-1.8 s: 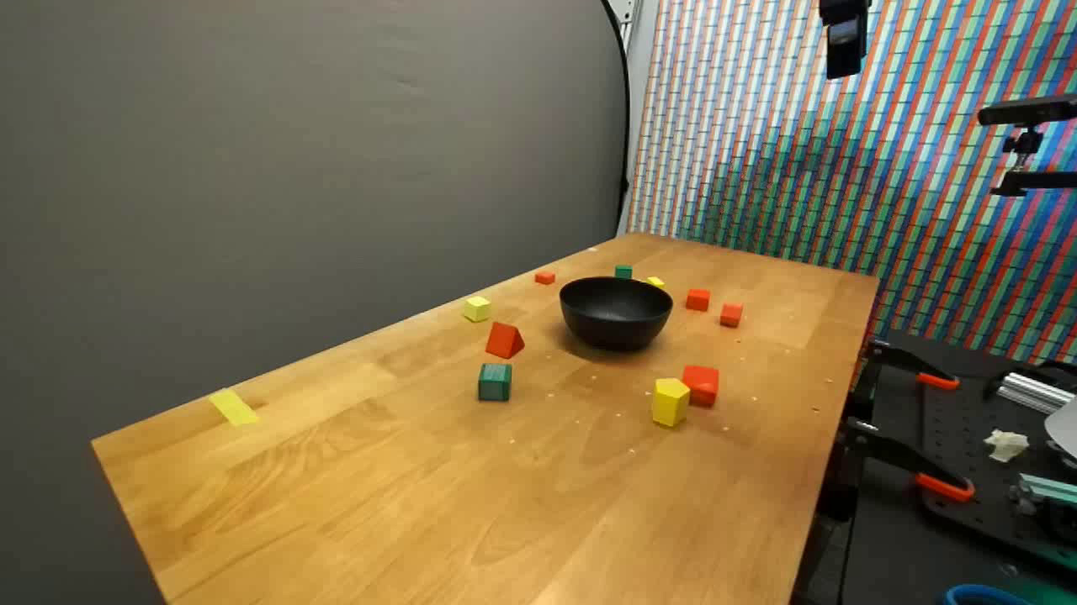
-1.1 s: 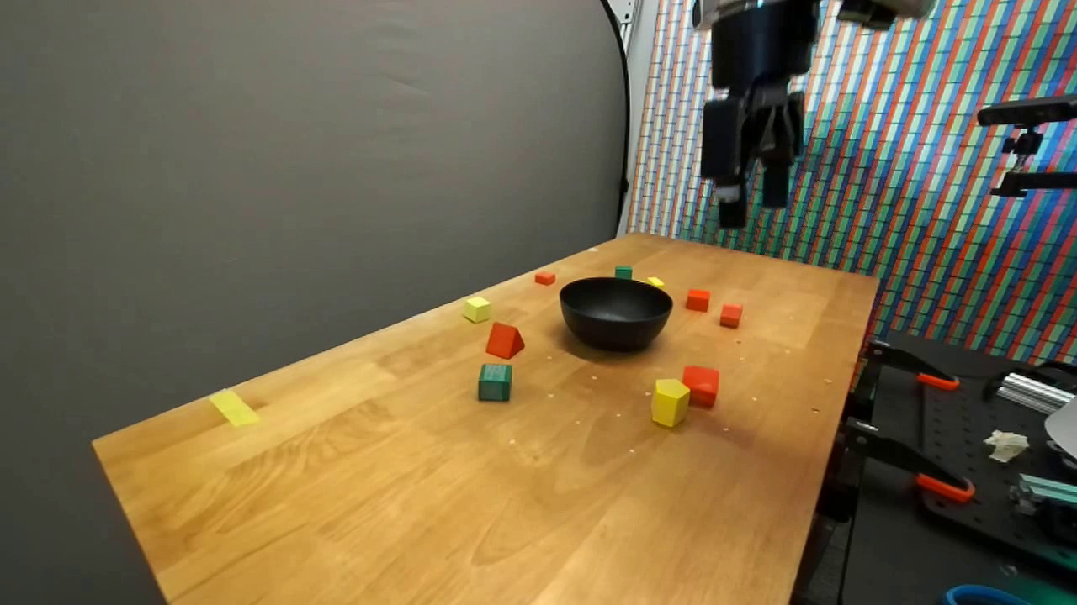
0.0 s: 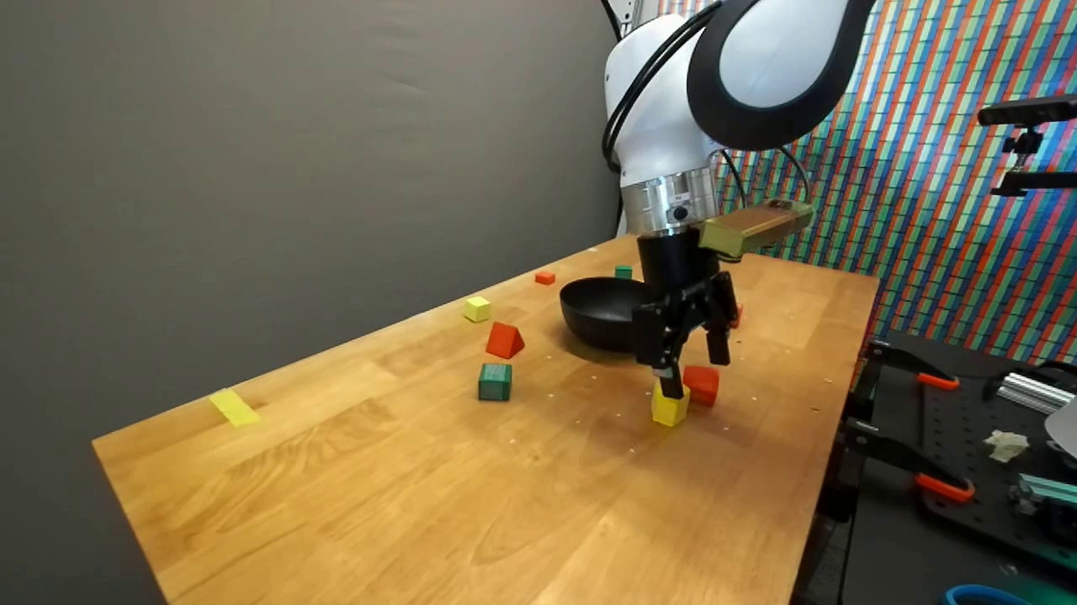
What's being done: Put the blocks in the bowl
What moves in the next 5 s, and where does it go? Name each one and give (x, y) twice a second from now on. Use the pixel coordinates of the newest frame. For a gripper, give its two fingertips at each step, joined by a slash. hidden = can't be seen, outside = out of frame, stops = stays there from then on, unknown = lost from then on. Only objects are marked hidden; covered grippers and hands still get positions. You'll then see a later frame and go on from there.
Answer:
yellow pentagonal block: (670, 402) (670, 401) (678, 383) (676, 332) (653, 262) (633, 267) (623, 288) (613, 308) stops
large red cube: (700, 385) (697, 382) hidden hidden (682, 368) stops
gripper: (717, 363)/(676, 394) (680, 388)/(642, 412) (679, 410)/(660, 423) (681, 334)/(658, 342) (664, 261)/(642, 263) (641, 273)/(612, 277) (626, 239)/(582, 243) (606, 190)/(561, 199) (569, 207)/(524, 226) (522, 220)/(474, 239) (492, 247)/(444, 263)

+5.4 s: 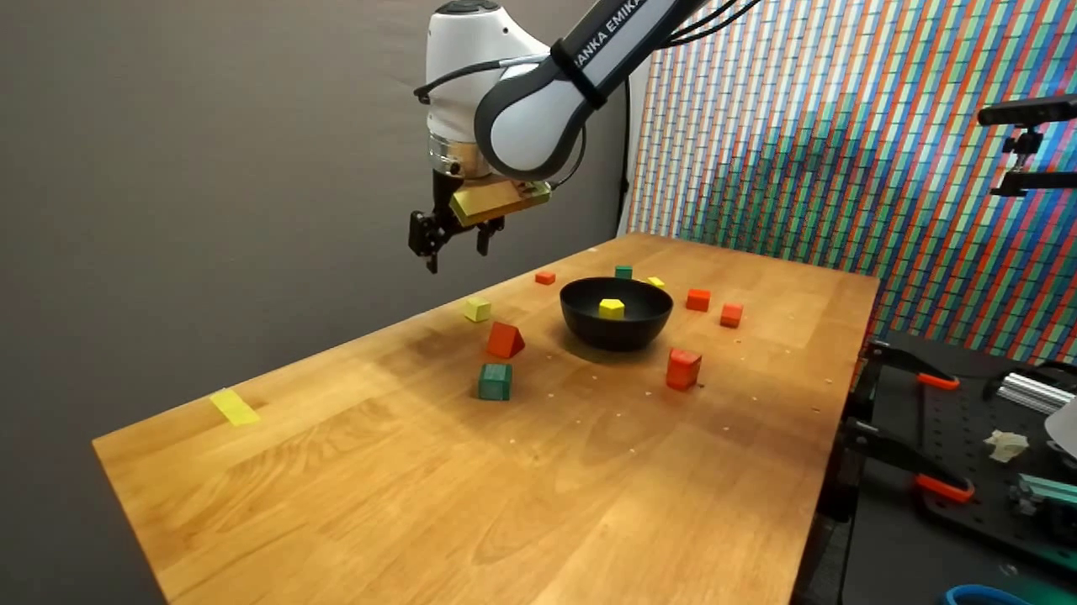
yellow pentagonal block: (611, 313) (611, 313) (611, 313) (611, 313) (615, 313) (646, 319) (661, 320) (665, 321) (665, 321) (657, 320) (629, 316)
pale yellow cube: (476, 309) (476, 309) (489, 302) (502, 294) (521, 289) (578, 305) (624, 275) (672, 239) (682, 314) (678, 328) (675, 329)
black bowl: (616, 313) (616, 313) (616, 313) (616, 313) (621, 313) (659, 319) (673, 320) (676, 321) (676, 321) (670, 320) (643, 315)
gripper: (479, 252)/(434, 269) (486, 265)/(443, 283) (502, 302)/(467, 317) (489, 303)/(473, 308) (531, 291)/(515, 298) (588, 310)/(569, 313) (631, 271)/(612, 268) (680, 241)/(660, 238) (695, 300)/(670, 301) (698, 300)/(647, 307) (645, 320)/(595, 325)

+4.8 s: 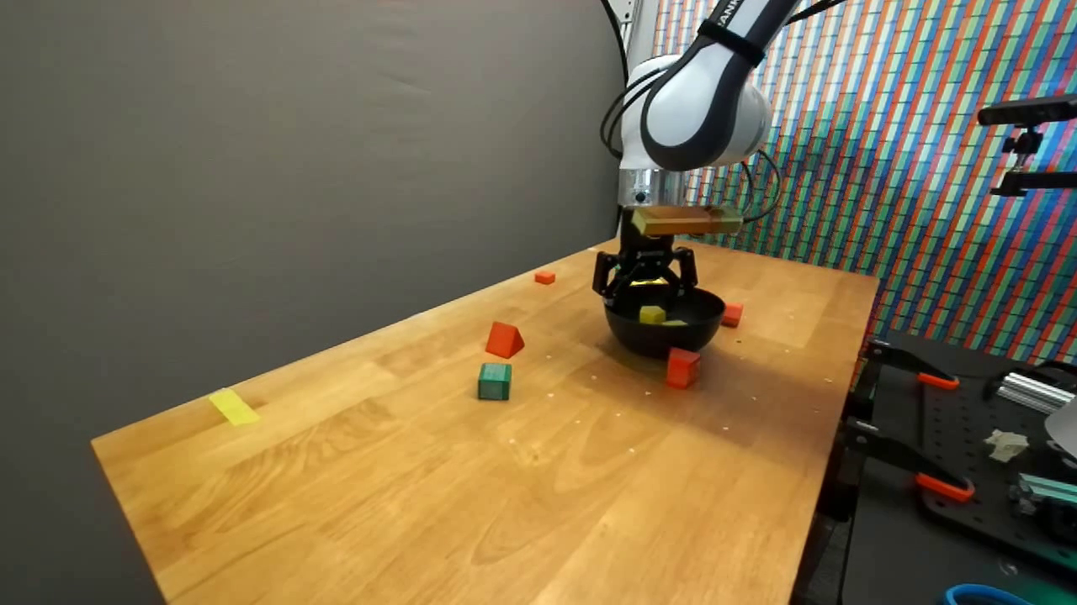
yellow pentagonal block: (651, 319) (599, 313) stops
pale yellow cube: (675, 329) hidden (612, 321) stops
black bowl: (665, 319) (614, 309) stops
red triangular block: (503, 341) (503, 341) (503, 341) (503, 341) (503, 341) (503, 341) (503, 341) (509, 339) (523, 331) (559, 304) (608, 270)
gripper: (665, 316)/(615, 322) (625, 320)/(576, 322) (623, 277)/(578, 285) (594, 210)/(555, 221) (546, 225)/(513, 241) (533, 268)/(511, 279) (530, 296)/(502, 312) (531, 314)/(497, 338) (534, 330)/(515, 342) (529, 283)/(508, 292) (608, 238)/(585, 244)

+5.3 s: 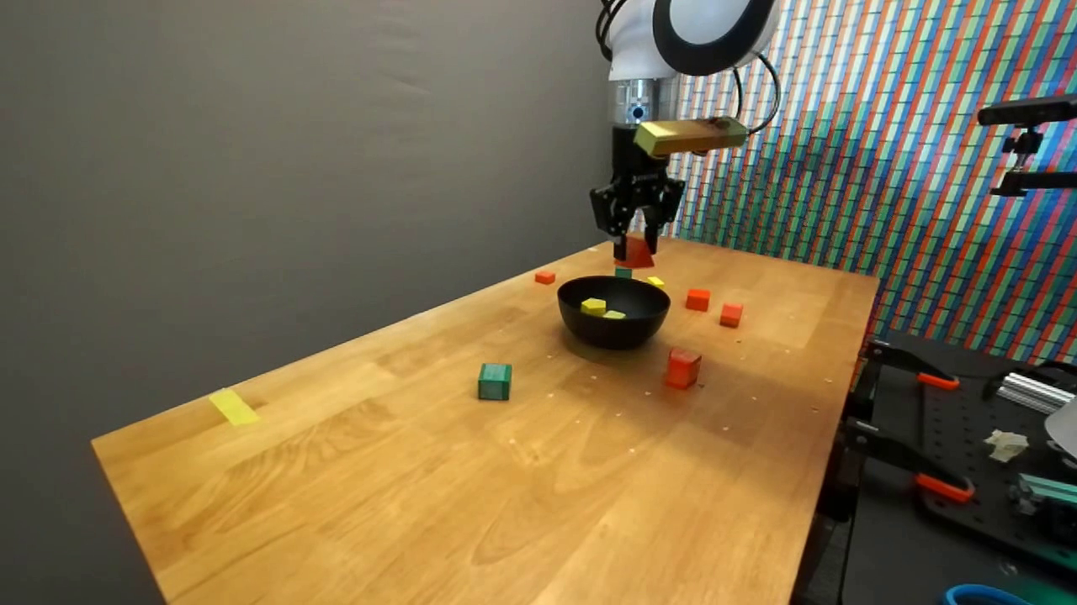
red triangular block: (634, 252) (638, 316) stops
large green block: (495, 382) (495, 382) (495, 382) (495, 382) (495, 382) (495, 383) (537, 338) (589, 281) (620, 268) (619, 311) (619, 311)
gripper: (647, 252)/(621, 259) (648, 237)/(597, 243) (594, 251)/(541, 256) (540, 317)/(481, 325) (518, 357)/(456, 370) (510, 368)/(479, 375) (508, 349)/(476, 354) (570, 238)/(543, 244) (648, 254)/(623, 260) (627, 277)/(596, 273) (638, 268)/(591, 269)

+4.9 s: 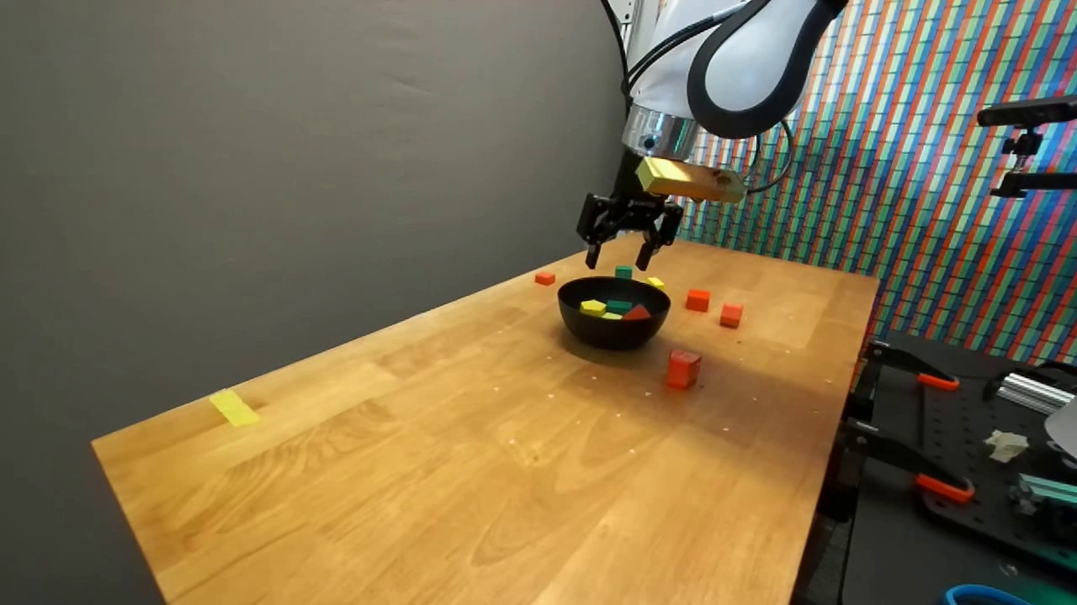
small flat red block: (545, 277) (545, 277) (545, 277) (545, 277) (545, 277) (545, 277) (545, 277) (540, 278) (533, 272) (554, 258) (603, 274)
gripper: (637, 268)/(591, 267) (659, 264)/(620, 279) (674, 249)/(647, 276) (643, 244)/(624, 267) (612, 235)/(591, 254) (572, 251)/(549, 271) (562, 259)/(537, 279) (552, 276)/(538, 285) (528, 278)/(519, 283) (556, 250)/(549, 257) (614, 259)/(607, 267)

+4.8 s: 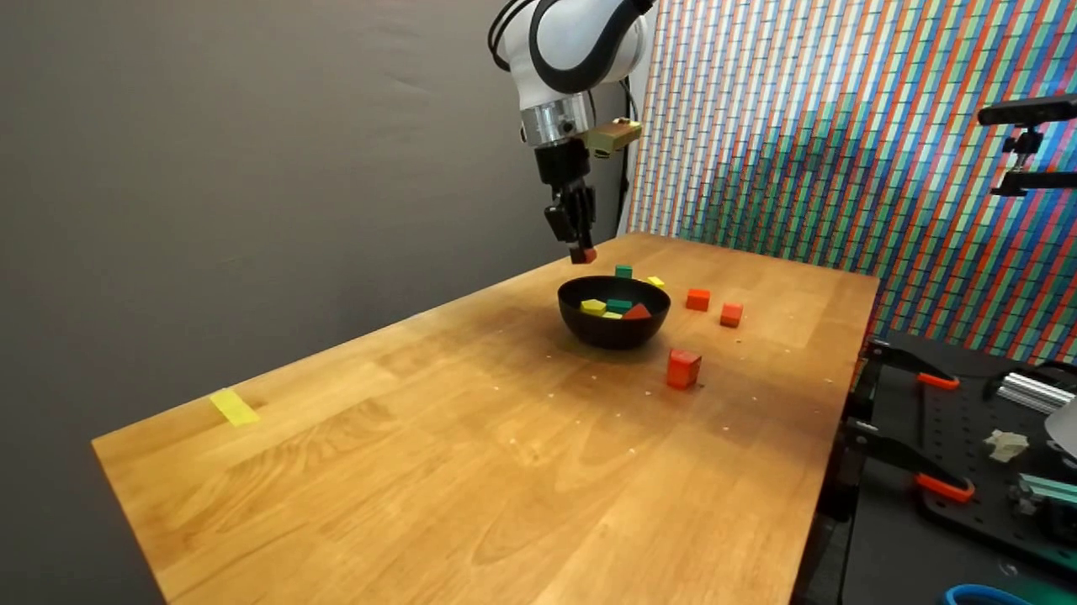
small flat red block: (584, 255) (628, 299) stops
gripper: (587, 254)/(581, 261) (649, 262)/(635, 276) (685, 244)/(662, 260) (679, 250)/(648, 266) (652, 235)/(617, 240) (648, 229)/(621, 236) (647, 233)/(623, 240) (635, 249)/(608, 259) (633, 267)/(618, 272) (629, 271)/(627, 271) (634, 248)/(621, 252)

